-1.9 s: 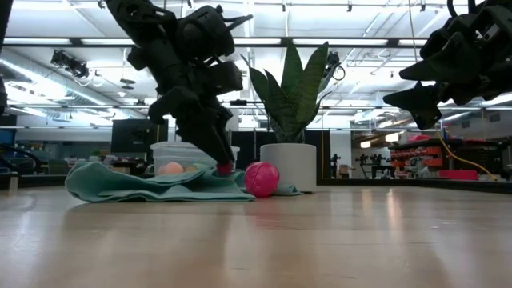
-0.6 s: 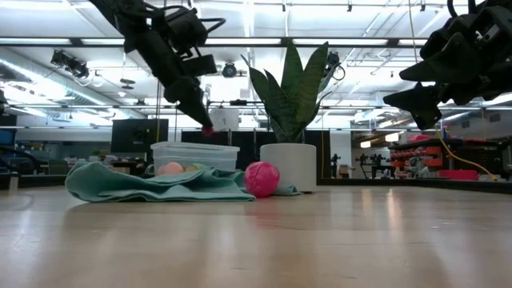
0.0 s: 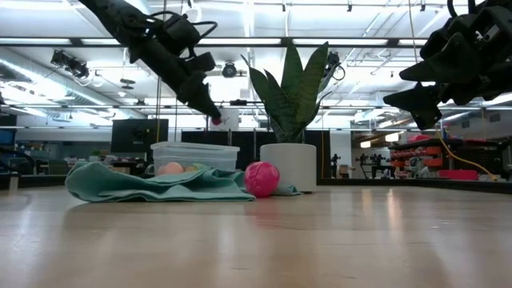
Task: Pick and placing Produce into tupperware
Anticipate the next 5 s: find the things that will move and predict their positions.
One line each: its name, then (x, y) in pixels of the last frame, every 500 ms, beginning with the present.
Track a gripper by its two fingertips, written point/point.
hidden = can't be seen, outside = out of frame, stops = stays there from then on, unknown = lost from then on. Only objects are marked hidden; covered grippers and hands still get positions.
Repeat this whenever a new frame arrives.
small red toy fruit: (216, 119) (211, 151) hidden hidden hidden hidden hidden hidden hidden hidden hidden
robot's left gripper: (219, 117)/(220, 116) (216, 151)/(217, 151) (216, 151)/(218, 152) (218, 129)/(221, 129) (223, 67)/(221, 61) (229, 90)/(225, 90) (242, 126)/(239, 133) (248, 121)/(247, 125) (247, 135)/(258, 132) (245, 149)/(270, 134) (260, 138)/(285, 114)
robot's right gripper: (397, 79)/(383, 102) (397, 79)/(383, 102) (397, 79)/(383, 102) (397, 79)/(383, 102) (397, 79)/(383, 102) (397, 79)/(383, 102) (397, 78)/(383, 102) (398, 78)/(383, 102) (398, 77)/(383, 101) (406, 76)/(388, 101) (413, 76)/(392, 101)

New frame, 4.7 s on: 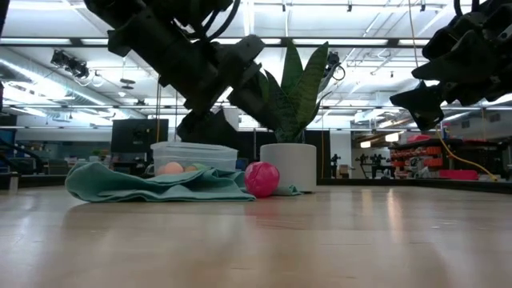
round pink toy vegetable: (262, 179) (262, 179) (262, 179) (262, 179) (262, 179) (262, 179) (264, 179) (268, 180) (266, 180) (266, 179) (270, 171)
robot's left gripper: (248, 149)/(275, 129) (276, 118)/(299, 90) (251, 151)/(279, 124) (241, 142)/(272, 131) (243, 166)/(275, 160) (249, 165)/(282, 158) (247, 186)/(281, 182) (255, 189)/(288, 184) (257, 188)/(285, 184) (259, 188)/(284, 184) (262, 184)/(286, 180)

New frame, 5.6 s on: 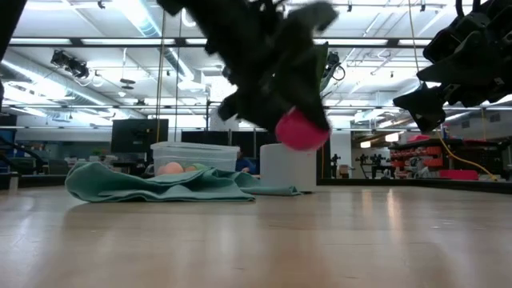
round pink toy vegetable: (302, 126) (356, 14) (315, 14) (275, 21) (239, 55) (230, 72) (224, 88) (214, 108) (203, 133) (204, 139) (205, 150)
robot's left gripper: (295, 144)/(322, 131) (349, 43)/(376, 14) outside (266, 33)/(280, 31) (227, 66)/(239, 68) (231, 78)/(244, 80) (217, 94)/(228, 99) (203, 116)/(211, 122) (197, 132)/(207, 137) (206, 141)/(218, 143) (204, 154)/(216, 156)
robot's right gripper: (415, 79)/(394, 105) (415, 79)/(394, 105) (415, 79)/(394, 105) (415, 79)/(394, 105) (416, 79)/(394, 105) (422, 77)/(398, 103) stops

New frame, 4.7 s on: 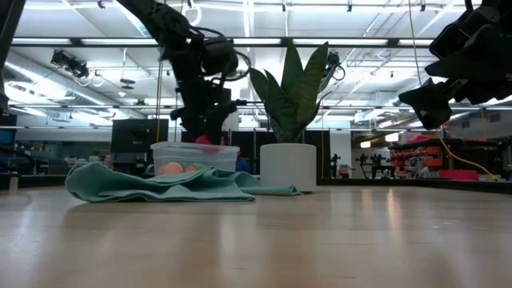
round pink toy vegetable: (207, 144) (204, 154) (202, 155) (208, 162) (214, 168) stops
robot's left gripper: (206, 146)/(217, 148) (202, 157)/(214, 159) (202, 158)/(214, 160) (199, 158)/(215, 161) (204, 134)/(218, 134) (230, 46)/(243, 33) outside (230, 18)/outside (168, 14)/outside outside (141, 12)/outside

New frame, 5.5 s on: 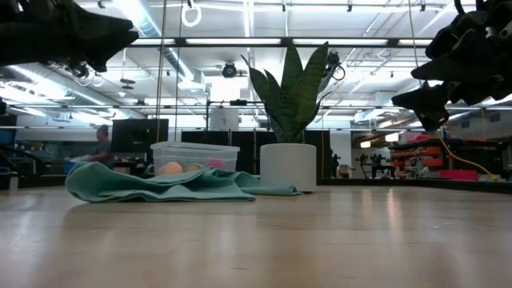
robot's left gripper: (139, 34)/(134, 24) (138, 45)/(134, 37) (138, 56)/(132, 51) (138, 60)/(136, 58) (137, 59)/(136, 57) (137, 64)/(136, 62) (137, 63)/(136, 62) (136, 69)/(135, 68) (133, 65)/(132, 64) (126, 53)/(126, 52) (130, 62)/(129, 61)
robot's right gripper: (410, 77)/(392, 103) (404, 80)/(389, 105) (399, 82)/(387, 106) (405, 73)/(388, 96) (394, 70)/(380, 90) (411, 24)/(388, 47) (424, 25)/(401, 46) (422, 47)/(403, 64) (401, 69)/(401, 70) stops

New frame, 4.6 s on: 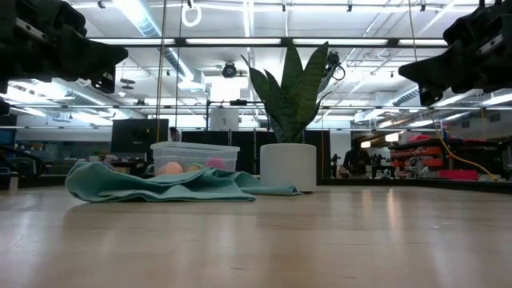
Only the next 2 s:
robot's left gripper: (127, 53)/(126, 53) (132, 58)/(131, 57) (129, 28)/(128, 28) (131, 52)/(130, 52) (132, 58)/(131, 57)
robot's right gripper: (399, 73)/(399, 73) (399, 71)/(399, 71) (399, 60)/(399, 60) (400, 73)/(400, 73) (401, 72)/(399, 75)

